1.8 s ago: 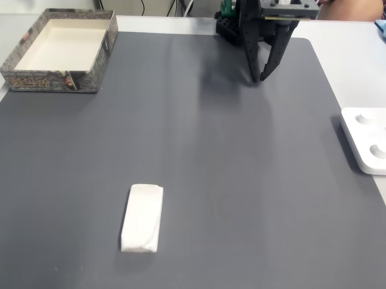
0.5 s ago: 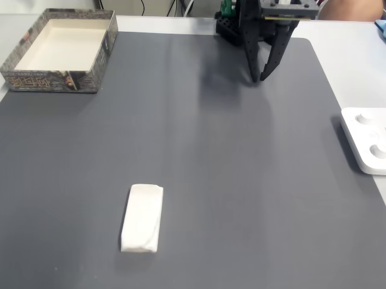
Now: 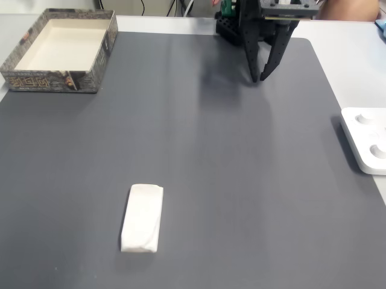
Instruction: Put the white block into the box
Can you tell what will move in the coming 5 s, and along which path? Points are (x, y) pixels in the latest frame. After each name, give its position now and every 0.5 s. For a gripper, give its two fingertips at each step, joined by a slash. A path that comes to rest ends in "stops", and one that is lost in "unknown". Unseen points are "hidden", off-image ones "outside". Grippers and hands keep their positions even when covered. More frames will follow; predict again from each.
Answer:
black robot gripper: (255, 82)/(262, 80) (255, 82)/(262, 80) (245, 70)/(252, 69) (235, 59)/(242, 58) (211, 58)/(220, 57) (188, 92)/(197, 92) (166, 117)/(175, 116) (143, 149)/(153, 149) (133, 178)/(143, 179) (134, 197)/(144, 197) (133, 199)/(143, 200)

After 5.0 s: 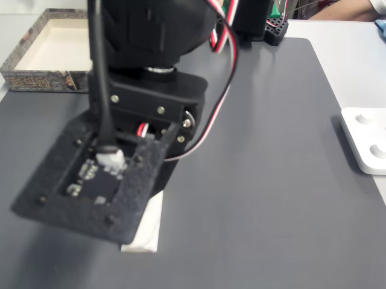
black robot gripper: (133, 199)/(143, 200) (131, 197)/(142, 198) (130, 196)/(141, 196) (131, 195)/(147, 197) (126, 195)/(166, 199) (120, 200)/(176, 205) (118, 209)/(176, 213) (118, 215)/(175, 219) (119, 218)/(174, 223) (119, 219)/(170, 225) (118, 220)/(170, 226)

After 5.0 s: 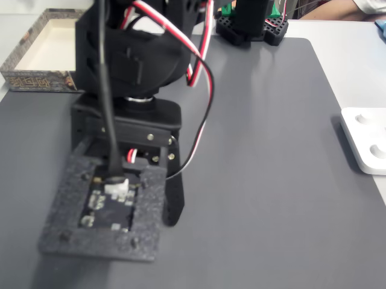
black robot gripper: (118, 220)/(170, 226) (119, 220)/(178, 228) (119, 219)/(177, 229) (119, 219)/(177, 229) (118, 218)/(171, 230) (120, 215)/(169, 226) (123, 211)/(168, 220) (123, 211)/(165, 219) (124, 212)/(165, 220) (125, 215)/(165, 222) (124, 215)/(159, 222)

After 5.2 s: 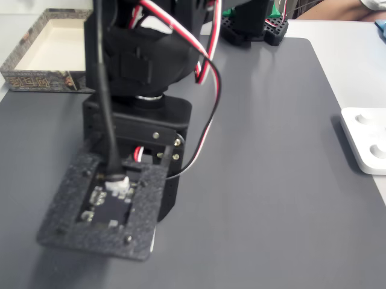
white block: (139, 217) (139, 217) hidden hidden (143, 139) (124, 78) (88, 37) (69, 22) (69, 34) (68, 47) (63, 50)
black robot gripper: (124, 215)/(157, 222) (124, 214)/(156, 220) (124, 214)/(156, 220) (130, 181)/(163, 184) (126, 136)/(160, 139) (110, 73)/(143, 81) (76, 29)/(105, 41) (59, 14)/(86, 27) (59, 26)/(83, 37) (59, 41)/(81, 50) (53, 43)/(78, 53)

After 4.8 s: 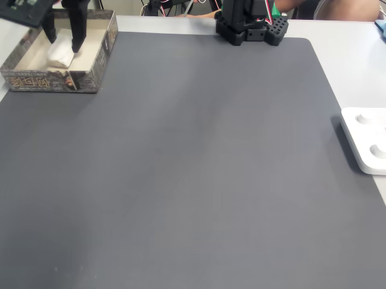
white block: (62, 49) (65, 52) (68, 55) stops
black robot gripper: (53, 43)/(75, 52) (53, 44)/(83, 54) (53, 45)/(90, 57) (46, 42)/(86, 55) (46, 24)/(76, 36) (60, 19)/(79, 27) (103, 34)/(110, 34) (170, 51)/(178, 51) (238, 69)/(246, 68) (273, 80)/(281, 79) (259, 82)/(267, 81)

